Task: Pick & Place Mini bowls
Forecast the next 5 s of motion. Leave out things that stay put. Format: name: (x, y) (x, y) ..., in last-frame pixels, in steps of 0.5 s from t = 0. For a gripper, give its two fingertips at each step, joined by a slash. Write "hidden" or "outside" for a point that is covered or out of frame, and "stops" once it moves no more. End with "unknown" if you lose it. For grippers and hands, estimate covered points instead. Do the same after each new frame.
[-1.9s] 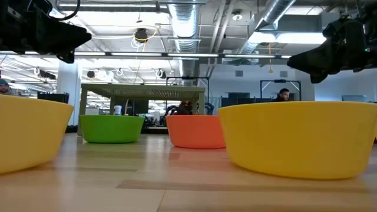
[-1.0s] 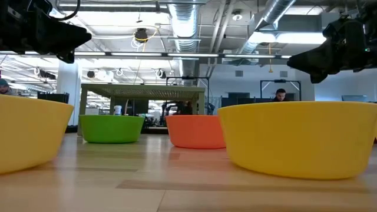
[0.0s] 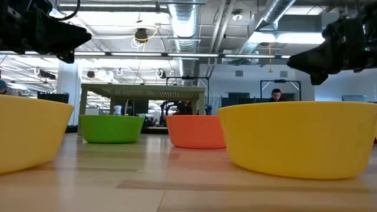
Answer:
green bowl: (112, 128) (112, 128) (112, 128) (112, 128) (112, 128) (112, 128) (111, 128) (98, 126) (104, 85) (123, 37) (116, 63)
robot's left gripper: (90, 37)/(86, 33) (90, 37)/(86, 33) (90, 33)/(86, 28) (100, 13)/(96, 7) (89, 49)/(88, 44) (78, 82)/(75, 78) (86, 117)/(78, 118) (83, 133)/(80, 135) (104, 82)/(103, 82) (124, 37)/(124, 37) (117, 67)/(117, 67)
robot's right gripper: (289, 61)/(287, 65) (289, 45)/(287, 49) (293, 31)/(291, 36) (284, 17)/(281, 22) (257, 32)/(254, 36) (229, 42)/(226, 49) (225, 44)/(222, 51) stops

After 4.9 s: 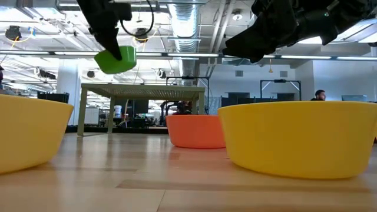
green bowl: (116, 59) (114, 77) stops
yellow bowl: hidden hidden hidden hidden hidden hidden hidden hidden (190, 45) (173, 58) (159, 73)
robot's left gripper: (119, 61)/(119, 61) (117, 82)/(117, 82) (119, 70)/(120, 71) (140, 20)/(139, 15) (138, 28)/(135, 21) (137, 33)/(134, 25) (138, 32)/(135, 24) (138, 31)/(136, 23) (139, 28)/(137, 20) (133, 2)/outside outside
robot's right gripper: (225, 45)/(222, 52) (225, 45)/(222, 52) (225, 45)/(223, 52) (234, 60)/(230, 66) (273, 108)/(273, 111) (279, 139)/(280, 135) (279, 133)/(279, 133) (245, 73)/(245, 73) (196, 45)/(196, 45) (162, 62)/(162, 62) (147, 77)/(147, 77)

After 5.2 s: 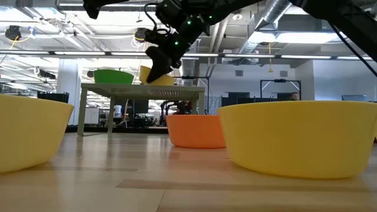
orange bowl: hidden hidden hidden hidden hidden hidden hidden hidden hidden (258, 86) (238, 81)
robot's right gripper: (148, 81)/(148, 81) (145, 84)/(148, 84) (138, 57)/(143, 57) (190, 5)/(193, 3) (269, 67)/(270, 66) (291, 81)/(293, 82) (293, 111)/(294, 111) (285, 121)/(286, 119) (287, 131)/(288, 130) (278, 100)/(278, 99) (226, 65)/(226, 65)

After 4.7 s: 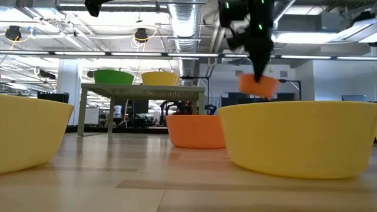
green bowl: (114, 78) (114, 78) (111, 78) (106, 78) (104, 78) stops
yellow bowl: (160, 79) (160, 79) (157, 79) (150, 79) (144, 79) (141, 79) stops
orange bowl: (258, 86) (225, 78) (201, 77) (190, 80) (181, 76) (180, 78) (183, 82) stops
olive green perforated shelf: (141, 109) (141, 109) (138, 109) (131, 109) stops
robot's left gripper: outside outside outside outside outside outside outside outside (84, 72)/(87, 65) (31, 101)/(35, 99) (12, 126)/(14, 127)
robot's right gripper: (255, 81)/(255, 81) (218, 66)/(218, 66) (206, 79)/(206, 79) (193, 78)/(193, 78) (185, 76)/(185, 76) (180, 74)/(180, 73) (183, 56)/(183, 55) (218, 31)/(217, 34) (236, 67)/(236, 70) stops

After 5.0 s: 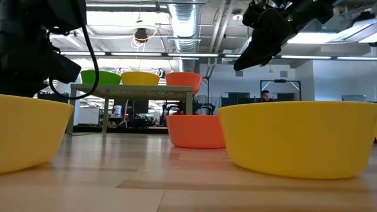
orange bowl: (183, 82) (183, 82) (183, 82) (183, 82) (183, 82) (179, 81) (174, 80) stops
orange bowl: hidden (85, 85) (136, 65) (184, 48) (184, 59) (179, 69) (175, 75) stops
robot's left gripper: (12, 126)/(14, 126) (114, 51)/(114, 51) (177, 30)/(177, 30) (187, 45)/(188, 45) (188, 58)/(188, 58) (181, 65)/(181, 65) (178, 70)/(179, 70) (187, 34)/(189, 32) (146, 36)/(143, 29) (88, 76)/(82, 66) (70, 109)/(52, 97)

